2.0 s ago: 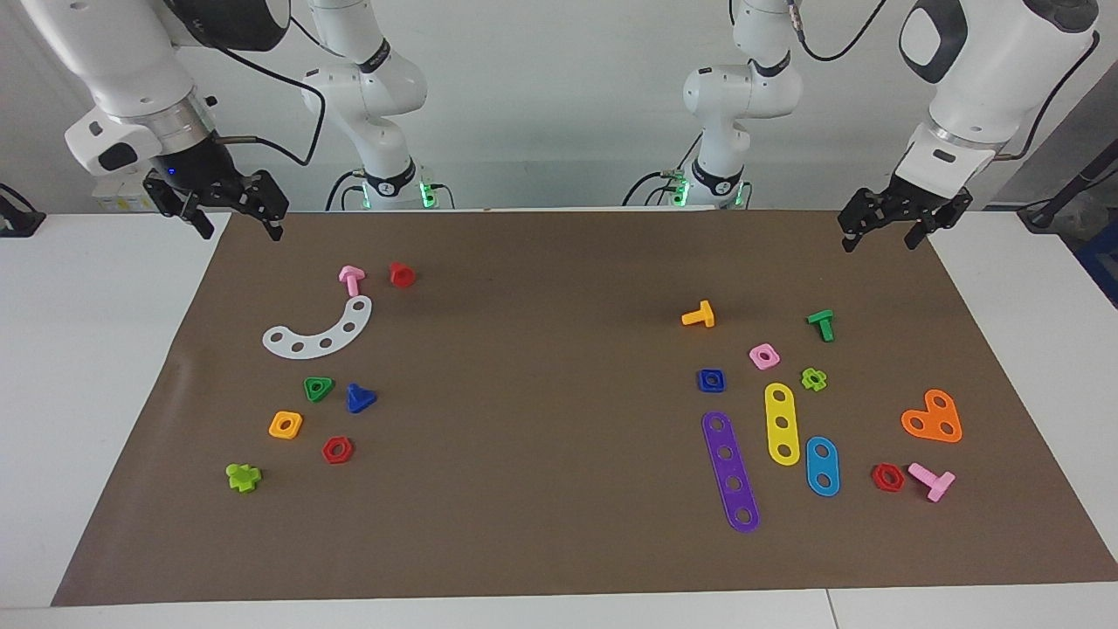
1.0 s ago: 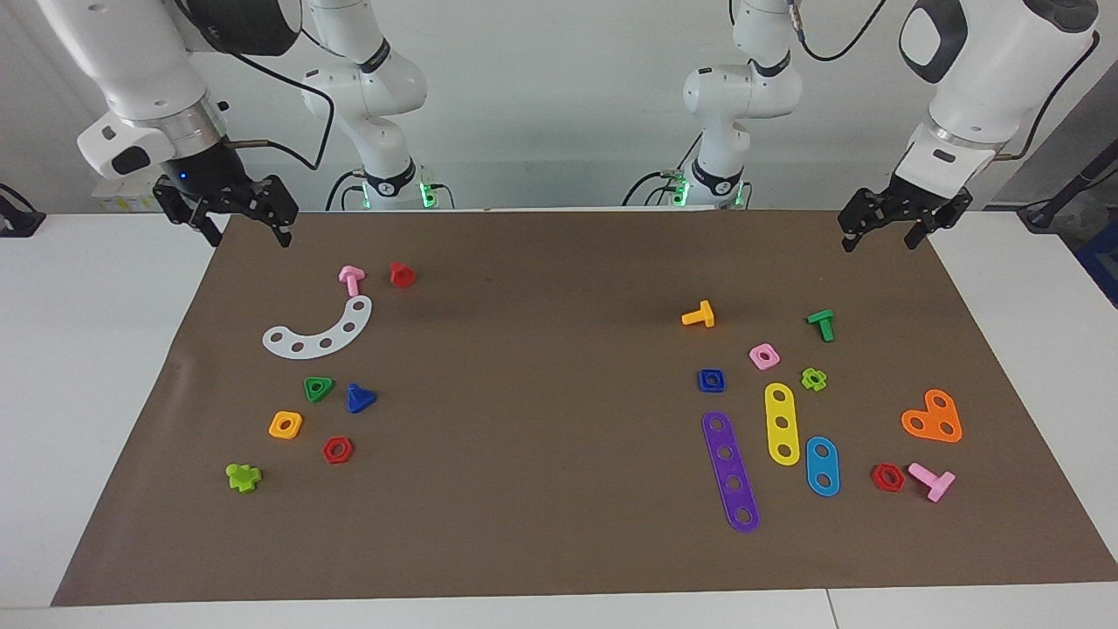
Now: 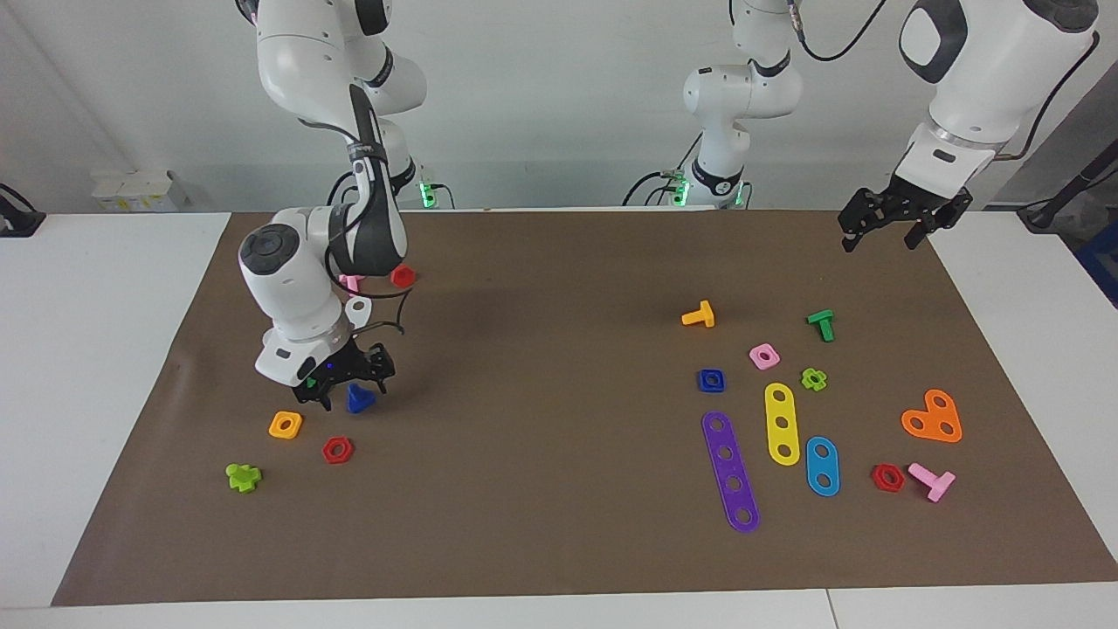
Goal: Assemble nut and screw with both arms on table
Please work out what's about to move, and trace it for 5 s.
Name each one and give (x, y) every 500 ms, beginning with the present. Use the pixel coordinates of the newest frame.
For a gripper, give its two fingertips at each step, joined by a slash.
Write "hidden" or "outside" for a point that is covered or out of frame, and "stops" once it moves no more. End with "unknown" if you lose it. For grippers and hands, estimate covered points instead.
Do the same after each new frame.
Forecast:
blue triangle-head screw: (360, 398) (360, 398) (360, 398) (360, 398) (407, 391) (519, 382) (592, 386) stops
robot's left gripper: (852, 246)/(910, 242) (852, 246)/(910, 242) (852, 246)/(910, 242) (852, 246)/(910, 242) (852, 246)/(910, 242) (848, 246)/(906, 243) (841, 252)/(898, 249) (793, 280)/(846, 280) (742, 338)/(790, 339) (711, 359)/(754, 360) (694, 376)/(731, 376)
robot's right gripper: (329, 406)/(380, 390) (342, 401)/(368, 393) (345, 402)/(369, 394) (352, 400)/(363, 397) (379, 395)/(389, 393) (526, 375)/(537, 374) (585, 390)/(596, 390) (591, 391)/(601, 391) (561, 391)/(604, 390) (407, 342)/(467, 347) (277, 275)/(337, 281)

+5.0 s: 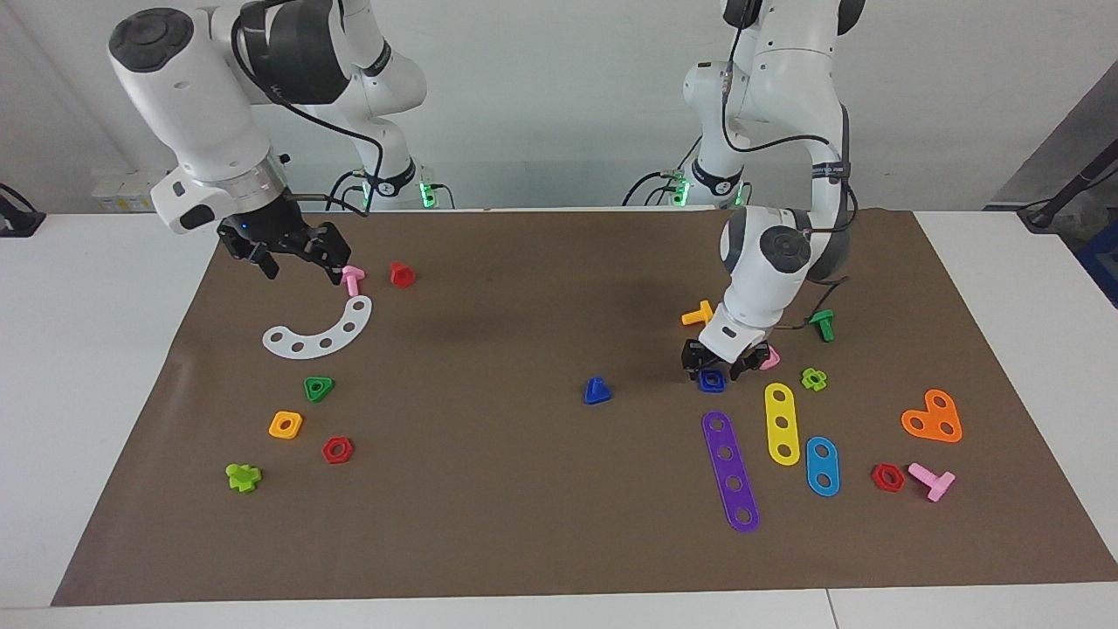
blue square nut: (711, 379) (711, 379) (712, 380) (711, 384) (648, 379) (604, 377) stops
robot's left gripper: (694, 376)/(731, 376) (697, 381)/(728, 380) (701, 383)/(724, 383) (698, 387)/(721, 387) (635, 381)/(660, 379) (594, 380)/(618, 377) (590, 377)/(613, 375) (586, 375)/(609, 373) (587, 378)/(610, 376) (590, 378)/(613, 375) (580, 380)/(623, 374)
robot's right gripper: (277, 275)/(337, 281) (221, 256)/(278, 258) (214, 251)/(274, 251) (210, 251)/(272, 251) (215, 251)/(277, 251) (222, 236)/(281, 237) (229, 232)/(289, 235) (219, 228)/(281, 232) stops

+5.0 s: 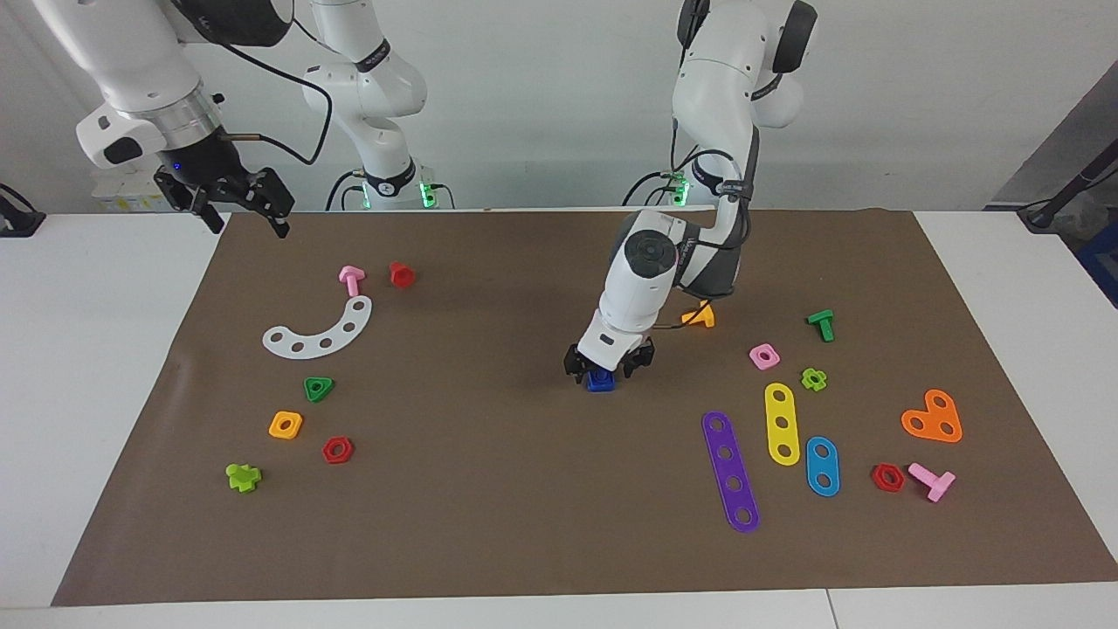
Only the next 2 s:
robot's left gripper: (580, 380)/(623, 374) (661, 383)/(709, 373) (812, 314)/(865, 307) (852, 266)/(907, 262) (842, 233)/(901, 229)

